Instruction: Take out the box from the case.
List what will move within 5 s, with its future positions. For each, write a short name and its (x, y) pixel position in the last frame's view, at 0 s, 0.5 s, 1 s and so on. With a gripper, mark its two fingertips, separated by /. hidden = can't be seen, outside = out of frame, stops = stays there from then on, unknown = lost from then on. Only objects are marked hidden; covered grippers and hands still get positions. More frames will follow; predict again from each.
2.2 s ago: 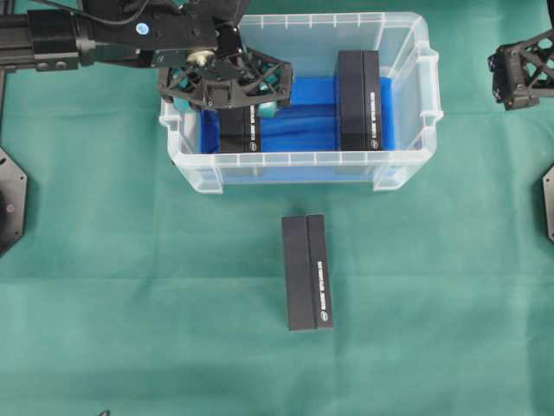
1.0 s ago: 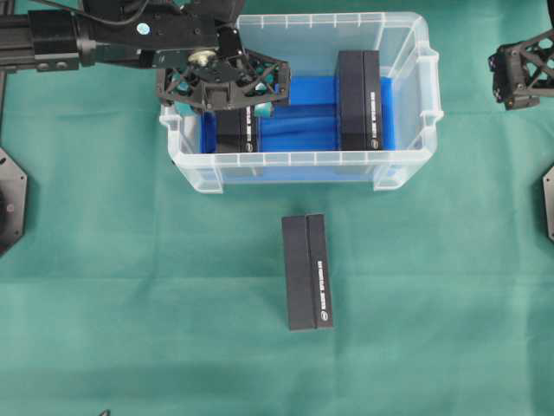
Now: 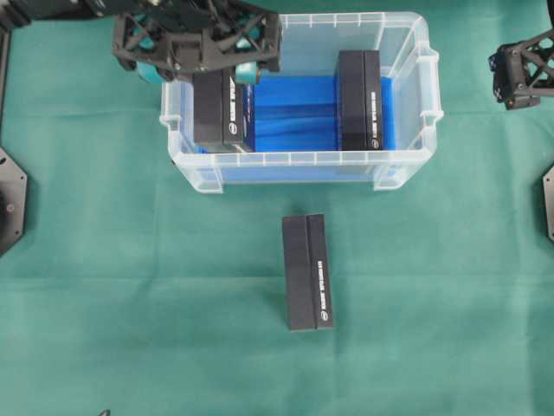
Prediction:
black box: (224, 97) (219, 92) (217, 90) (218, 91) (218, 92) (215, 119) (202, 196) (190, 259) (187, 269) (193, 269) (199, 269)
robot's left gripper: (201, 70)/(244, 71) (192, 59)/(239, 60) (191, 56)/(238, 57) (191, 56)/(238, 56) (191, 55)/(238, 56) (190, 89)/(238, 91) (174, 195)/(223, 197) (158, 257)/(208, 259) (158, 257)/(205, 260) (164, 265)/(204, 267) (174, 263)/(212, 265)

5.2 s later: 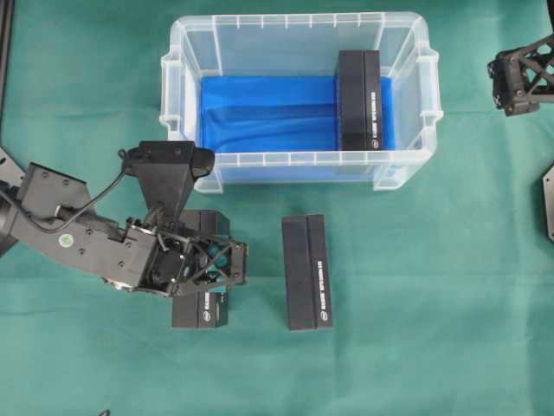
robot's left gripper: (179, 261)/(217, 262) (172, 263)/(230, 266) (171, 265)/(232, 268) (168, 264)/(233, 266) (164, 263)/(235, 266) (93, 276)/(162, 283) (67, 258)/(135, 262) (50, 164)/(116, 162) (39, 101)/(104, 101) (42, 95)/(107, 95) (42, 96)/(108, 96)
robot's right gripper: (496, 86)/outside (496, 86)/outside (496, 86)/outside (496, 87)/outside (496, 87)/outside (497, 87)/outside (496, 86)/outside (496, 86)/outside (496, 85)/outside (496, 85)/outside (472, 86)/(536, 87)

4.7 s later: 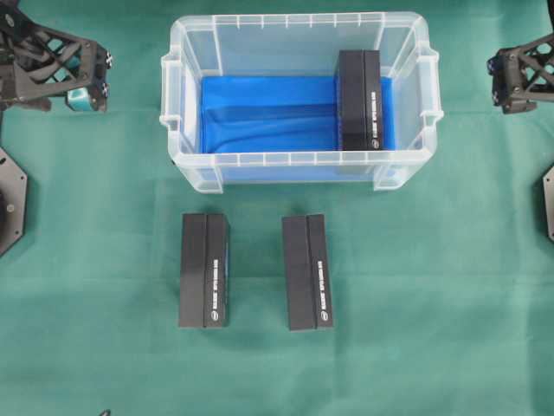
robot's right gripper: (495, 85)/outside (436, 84)/(500, 85) (353, 78)/(417, 77) (339, 77)/(402, 76) (339, 76)/(403, 75) (339, 76)/(403, 75) (339, 77)/(402, 75) (337, 83)/(400, 82) (337, 95)/(396, 96) (332, 101)/(390, 101) (330, 104)/(387, 104)

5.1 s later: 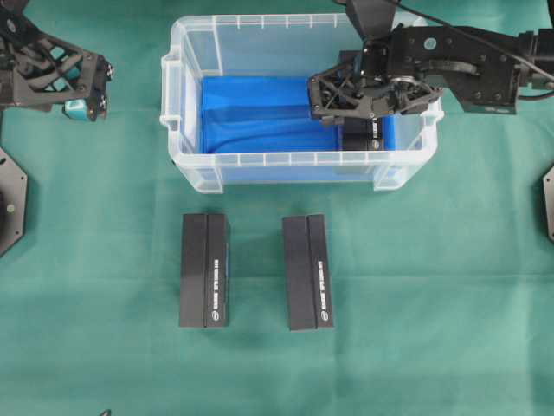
black box: (359, 103) (361, 103) (361, 103) (362, 104) (373, 96) (380, 91) (388, 85) (395, 80) stops
robot's left gripper: (43, 96)/(108, 103) (44, 99)/(108, 106) (44, 99)/(108, 107) (44, 99)/(108, 107) (44, 101)/(109, 110) (45, 104)/(109, 113) (46, 109)/(110, 118) stops
robot's right gripper: (330, 104)/(387, 104) (339, 101)/(379, 103) (338, 103)/(379, 104) (342, 100)/(384, 102) (353, 86)/(397, 89) (365, 72)/(413, 76) (368, 61)/(420, 64) (374, 50)/(427, 53) stops

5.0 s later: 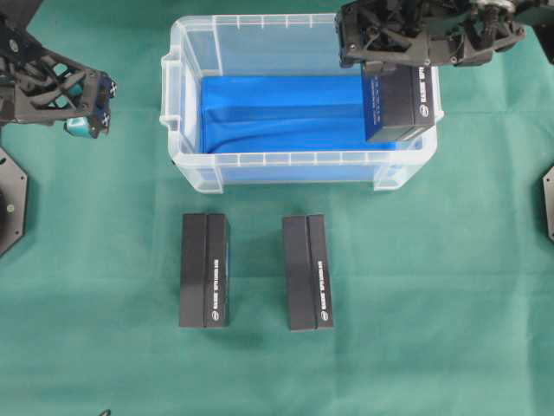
black box: (396, 77) (396, 93) (402, 161) (408, 229) (411, 239) (406, 255) (397, 269) (395, 271) stops
robot's right gripper: (374, 47)/(428, 49) (371, 64)/(424, 64) (380, 140)/(436, 139) (385, 215)/(442, 212) (387, 219)/(445, 217) (382, 248)/(432, 247) (379, 262)/(423, 262) (380, 263)/(423, 263) (372, 262)/(433, 262) (375, 260)/(436, 260) (366, 256)/(428, 258)

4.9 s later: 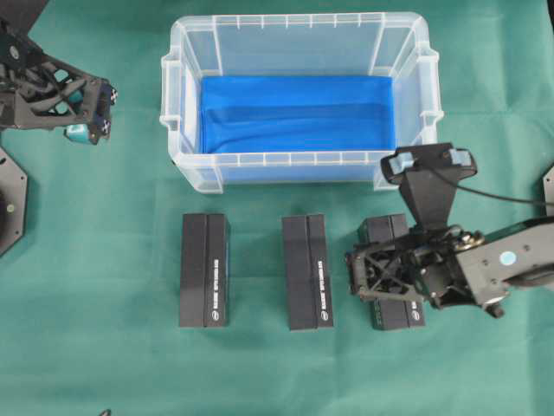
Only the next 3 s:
robot's right gripper: (367, 258)/(428, 259) (377, 233)/(447, 236) (384, 225)/(454, 228) (461, 228)/(531, 229) (491, 227)/outside (503, 149)/outside (510, 74)/outside

